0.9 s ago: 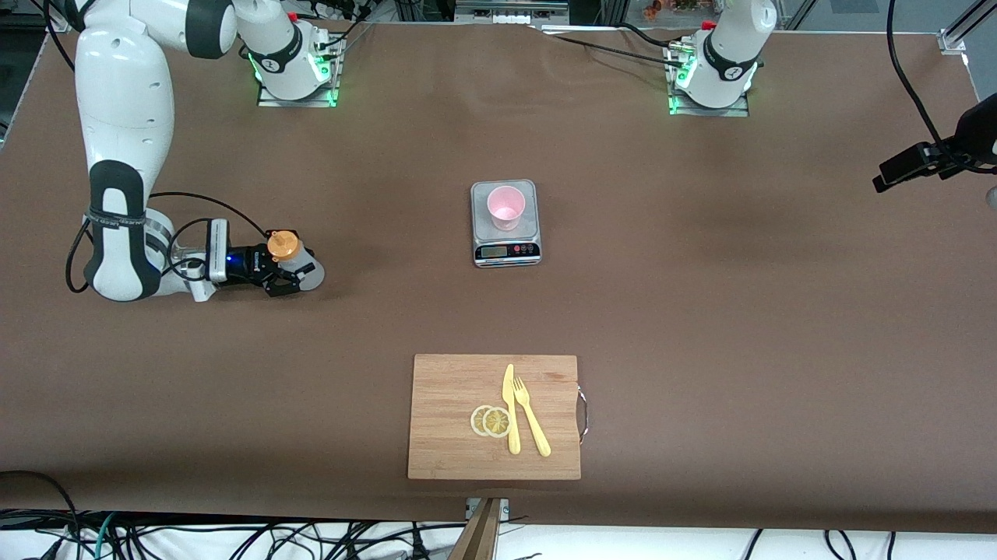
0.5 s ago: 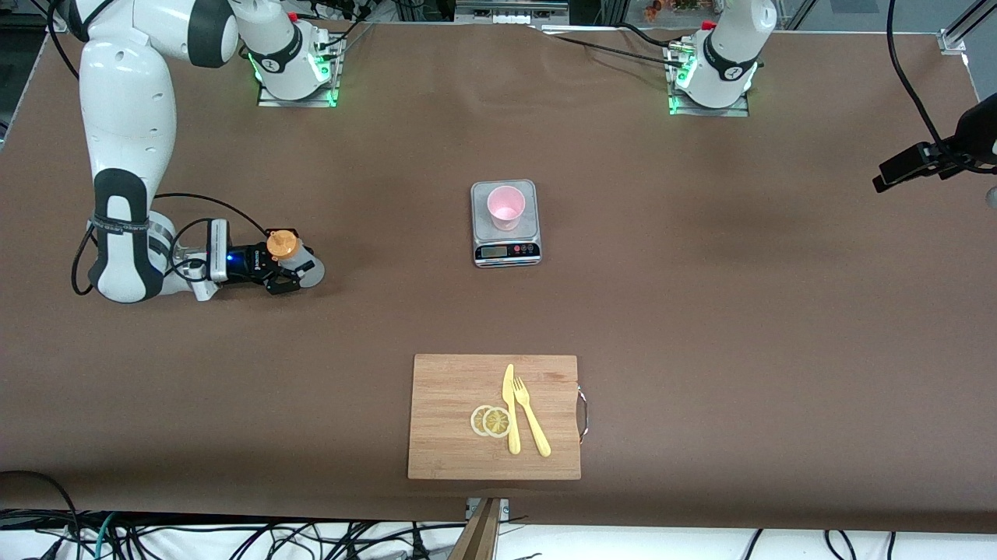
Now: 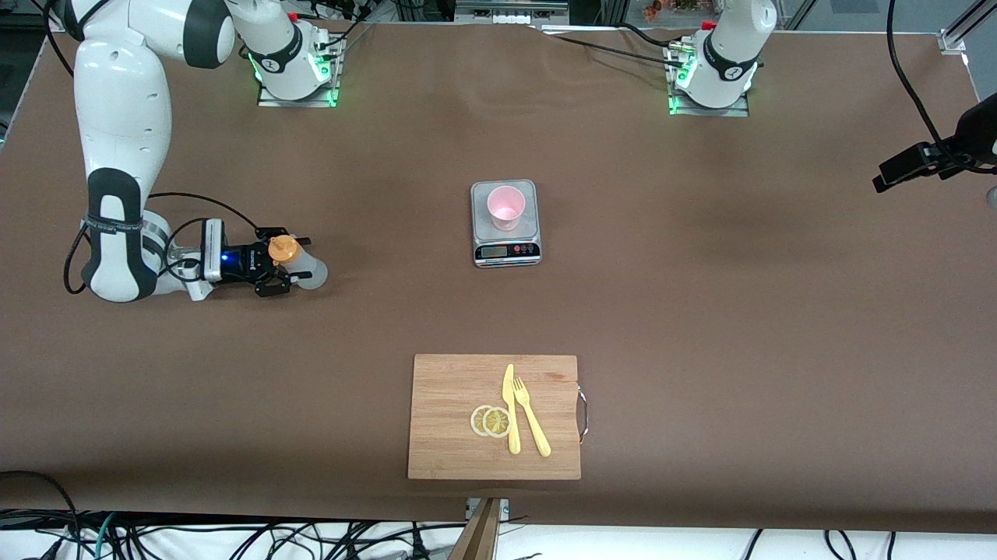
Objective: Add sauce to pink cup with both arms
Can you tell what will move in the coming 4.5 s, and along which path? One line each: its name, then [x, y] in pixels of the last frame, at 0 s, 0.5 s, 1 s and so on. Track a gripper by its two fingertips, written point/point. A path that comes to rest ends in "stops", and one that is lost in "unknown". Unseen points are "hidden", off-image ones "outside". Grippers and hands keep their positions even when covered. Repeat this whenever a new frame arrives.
robot's left gripper: [878, 185]/[937, 173] [878, 186]/[937, 173] [878, 186]/[937, 173] [878, 186]/[936, 173] [874, 188]/[932, 176] [865, 188]/[924, 177] [852, 193]/[909, 184] [862, 196]/[917, 185] [864, 194]/[919, 184] [861, 199]/[924, 191]
robot's right gripper: [312, 272]/[310, 241] [303, 275]/[301, 237] [259, 281]/[259, 242] [229, 298]/[229, 254] [198, 306]/[199, 258] [168, 301]/[177, 250] [145, 267]/[170, 227] [114, 232]/[160, 208] [103, 207]/[156, 198] [82, 186]/[137, 182]

